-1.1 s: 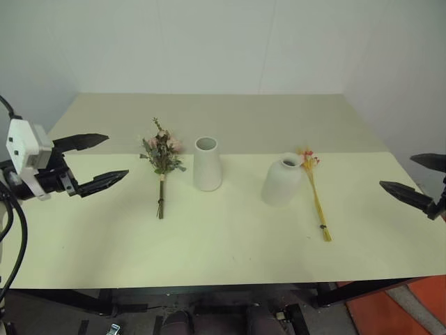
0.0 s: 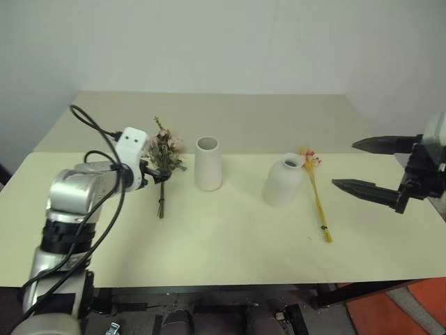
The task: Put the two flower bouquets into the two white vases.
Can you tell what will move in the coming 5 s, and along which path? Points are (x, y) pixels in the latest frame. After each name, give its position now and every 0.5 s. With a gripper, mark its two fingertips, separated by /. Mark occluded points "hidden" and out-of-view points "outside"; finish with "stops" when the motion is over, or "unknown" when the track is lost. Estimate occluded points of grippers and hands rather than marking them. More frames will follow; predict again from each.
pink rose bouquet: (162, 158) (163, 158) (163, 154) (137, 100) (120, 31) (170, 43) (174, 57) (207, 61) (229, 103) stops
left gripper: (154, 155)/(171, 174) (157, 170)/(174, 178) (157, 170)/(167, 172) (143, 114)/(148, 114) (141, 42)/(144, 39) (187, 62)/(190, 60) (192, 80)/(194, 78) (205, 97)/(222, 96) (190, 110)/(206, 126) (178, 127)/(190, 151) (171, 148)/(181, 177)
right gripper: (352, 145)/(332, 181) (341, 156)/(324, 190) (345, 162)/(327, 194) (346, 164)/(327, 196) (348, 168)/(327, 200) (358, 172)/(333, 203) (364, 172)/(338, 202) (367, 172)/(340, 201) (364, 170)/(339, 199) (348, 166)/(328, 196) (326, 164)/(312, 194)

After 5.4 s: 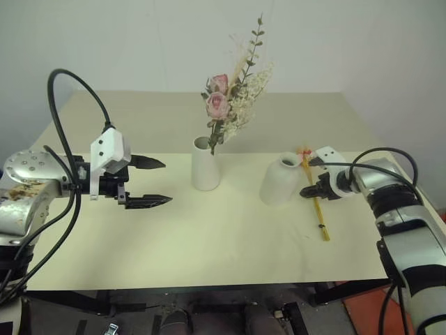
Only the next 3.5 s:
yellow wheat bouquet with pink flowers: (312, 186) (330, 112) (371, 47) (334, 61) (311, 91) (298, 114) stops
left gripper: (166, 165)/(173, 198) (165, 166)/(171, 200) (163, 167)/(170, 200) (163, 166)/(169, 200) (160, 167)/(167, 201) (158, 165)/(166, 199) (146, 160)/(156, 195) (134, 159)/(144, 195)
right gripper: (308, 163)/(300, 193) (323, 122)/(317, 149) (361, 59)/(356, 58) (325, 75)/(321, 75) (308, 106)/(302, 106) (337, 140)/(311, 152) (387, 178)/(371, 209) (413, 176)/(397, 209)

